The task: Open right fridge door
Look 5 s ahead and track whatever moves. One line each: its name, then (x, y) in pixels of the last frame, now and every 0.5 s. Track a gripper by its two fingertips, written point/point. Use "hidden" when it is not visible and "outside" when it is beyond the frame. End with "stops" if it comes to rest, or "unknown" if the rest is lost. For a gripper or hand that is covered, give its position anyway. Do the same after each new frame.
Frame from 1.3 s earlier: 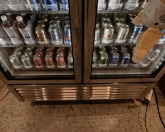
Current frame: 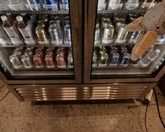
robot gripper: (125, 28)/(133, 59) (114, 32)/(121, 64) (107, 35)/(115, 66) (106, 36)/(118, 67) (103, 40)/(118, 68) (105, 39)/(117, 70) (106, 37)/(113, 71) (106, 37)/(109, 70) (103, 38)/(110, 70) (103, 38)/(109, 70) (102, 39)/(108, 70)

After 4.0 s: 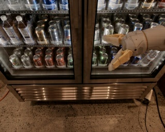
steel-framed glass fridge door: (124, 41) (124, 41) (124, 41) (124, 41) (124, 41) (124, 41) (124, 41) (125, 43) (125, 46) (125, 47) (125, 47)
robot gripper: (103, 38)/(110, 70) (103, 38)/(109, 70) (102, 39)/(108, 70) (102, 41)/(109, 70) (101, 41)/(108, 69) (100, 37)/(108, 65) (99, 27)/(108, 57) (99, 27)/(108, 57) (99, 28)/(108, 57) (99, 28)/(108, 57) (98, 26)/(108, 53)

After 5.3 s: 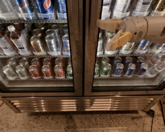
steel-framed glass fridge door: (125, 47) (127, 48) (132, 49) (132, 49) (132, 49) (132, 49) (132, 49) (130, 47) (127, 45) (116, 41) (113, 39)
robot gripper: (97, 23)/(108, 50) (101, 11)/(110, 40) (104, 11)/(110, 42) (104, 11)/(106, 39) (103, 11)/(99, 30) (103, 11)/(99, 24) (103, 11)/(100, 21) (101, 13)/(100, 22) (98, 19)/(98, 22) (97, 21)/(97, 23) (96, 23)/(96, 25)

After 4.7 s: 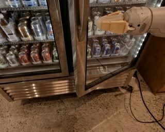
robot gripper: (97, 22)/(97, 24) (96, 23)/(96, 25) (96, 35)/(96, 38) (96, 49)/(96, 51) (95, 54)/(95, 56) (96, 65)/(96, 67) (96, 77)/(96, 79) (96, 79)/(96, 81) (97, 93)/(97, 95) (97, 105)/(97, 107) (97, 104)/(97, 106)

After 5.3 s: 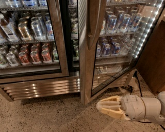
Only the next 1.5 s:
steel-framed glass fridge door: (117, 41) (148, 56) (153, 45) (153, 45)
robot gripper: (97, 105)/(97, 107) (98, 108)/(98, 110) (98, 117)/(98, 119) (98, 117)/(98, 119)

